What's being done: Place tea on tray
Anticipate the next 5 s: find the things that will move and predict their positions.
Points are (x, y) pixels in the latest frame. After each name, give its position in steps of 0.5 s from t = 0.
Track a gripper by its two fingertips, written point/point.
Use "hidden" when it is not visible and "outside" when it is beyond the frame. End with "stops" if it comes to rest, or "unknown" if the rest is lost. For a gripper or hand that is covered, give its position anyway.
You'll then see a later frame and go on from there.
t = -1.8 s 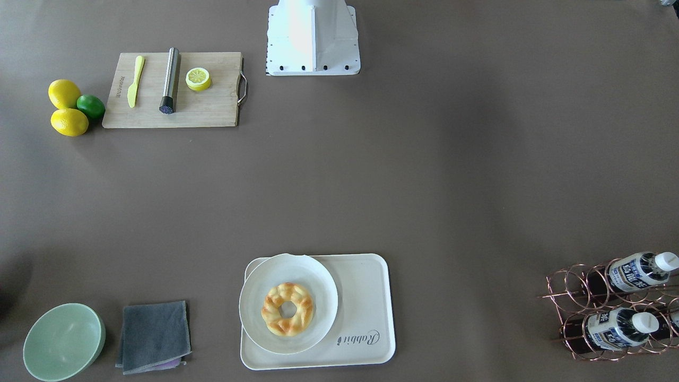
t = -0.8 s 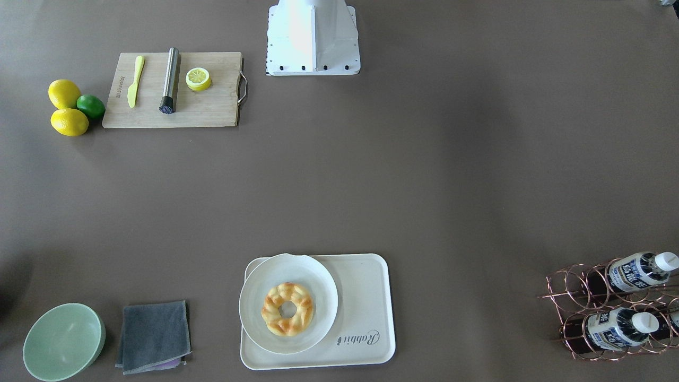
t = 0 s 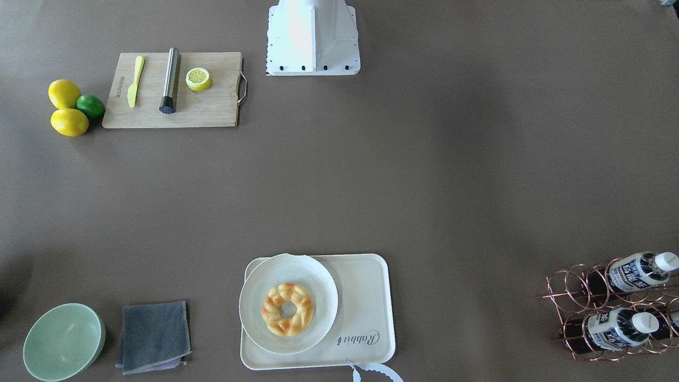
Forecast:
white round plate: (289, 303) (289, 303) (289, 303) (295, 305) (313, 310) (331, 315) (324, 315) (310, 314) (296, 313) stops
braided ring pastry: (287, 309) (287, 309) (287, 309) (295, 311) (314, 315) (333, 320) (327, 321) (313, 320) (299, 318) stops
metal reacher tool with white claws: (376, 375) (375, 355) (374, 336) (379, 324) (393, 324) (407, 325) hidden hidden hidden hidden hidden
robot's left gripper: outside outside outside outside outside outside/(661, 174) outside/(645, 188) outside/(642, 208) outside/(647, 235) outside/(647, 245) outside/(647, 253)

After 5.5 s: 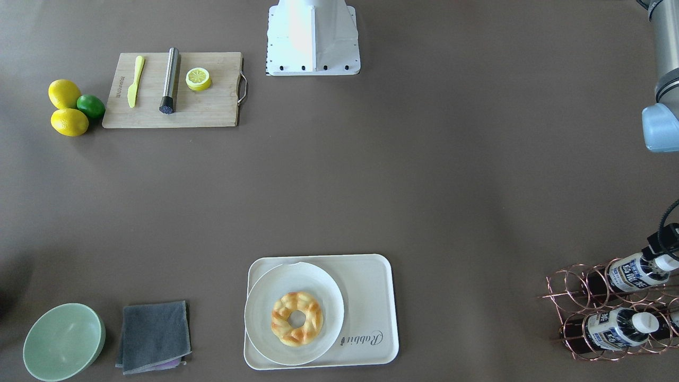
dark tea bottle with white cap: (630, 274) (630, 274) (631, 274) (634, 274) (642, 267) (642, 234) (640, 196) (568, 161) (475, 147) (383, 136) (349, 131)
robot's left gripper: outside/(648, 256) outside/(650, 259) outside/(653, 261) outside/(664, 262) outside outside outside (630, 117)/(613, 119) (498, 102)/(482, 104) (404, 93)/(389, 98) (344, 91)/(332, 99)
robot's right gripper: outside outside outside outside outside outside outside outside (21, 176)/outside (39, 183)/outside (47, 184)/outside

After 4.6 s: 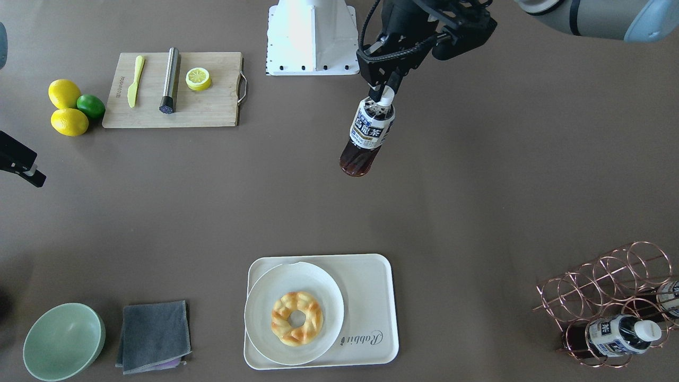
dark tea bottle with white cap: (367, 134) (345, 130) (323, 127) (318, 134) (320, 141) stops
robot's left gripper: (391, 93)/(376, 98) (339, 90)/(327, 99) (326, 88)/(315, 97) (324, 100)/(312, 107) (326, 108)/(314, 115) (327, 107)/(315, 114) (333, 99)/(308, 114) (338, 89)/(307, 104) (397, 102)/(362, 113) (505, 136)/(463, 141) (626, 163)/(579, 161)
robot's right gripper: (41, 183)/outside (49, 184)/(2, 192) (56, 183)/(10, 190) (57, 185)/(10, 192) (54, 186)/(7, 192) (53, 186)/(6, 192) (55, 187)/(8, 193) (86, 187)/(39, 194) (184, 175)/(141, 175) (282, 124)/(239, 120) (320, 93)/(280, 89)

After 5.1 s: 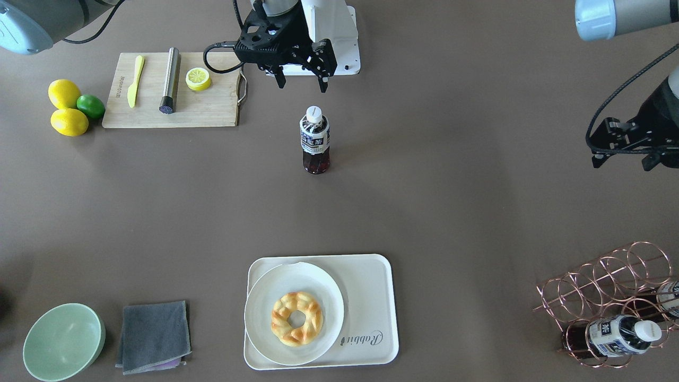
dark tea bottle with white cap: (315, 142) (315, 142) (315, 142) (315, 142) (315, 142) (315, 142) (315, 142) (313, 144) (311, 154) (311, 173) (331, 216)
robot's left gripper: (642, 166)/(595, 163) (674, 173)/(630, 168) outside/(664, 151) outside/(666, 145) stops
robot's right gripper: (323, 91)/(285, 87) (326, 97)/(289, 93) (337, 108)/(300, 109) (334, 116)/(304, 118) (325, 123)/(297, 124) (330, 115)/(303, 117) (324, 120)/(302, 121) (324, 119)/(305, 120) (314, 125)/(298, 126) (322, 150)/(304, 150) (369, 223)/(349, 222)

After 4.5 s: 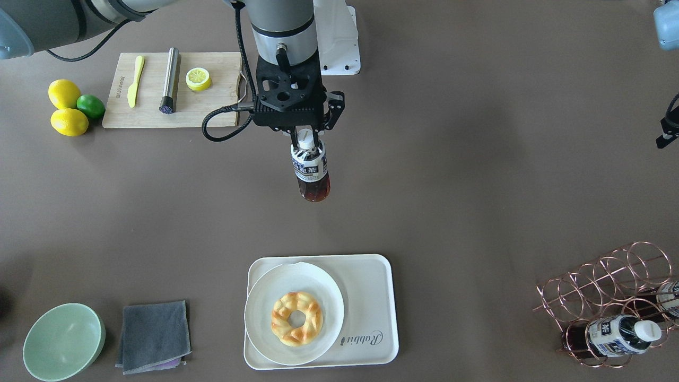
dark tea bottle with white cap: (310, 169) (329, 212) (348, 256) (365, 294) (370, 296) (375, 297) stops
braided ring pastry: (297, 318) (303, 315) (310, 311) stops
robot's left gripper: outside/(663, 145) outside/(666, 143) outside/(675, 140) outside/(676, 140) outside/(677, 140) outside/(677, 140) outside/(677, 140) outside/(677, 139) outside outside outside
robot's right gripper: (318, 146)/(300, 146) (367, 216)/(347, 216) (372, 280)/(352, 278) (378, 282)/(359, 281) (382, 283)/(363, 282) (386, 286)/(366, 285) (407, 283)/(356, 280) (413, 269)/(351, 269) (299, 259)/(234, 267) (103, 257)/(31, 275) outside

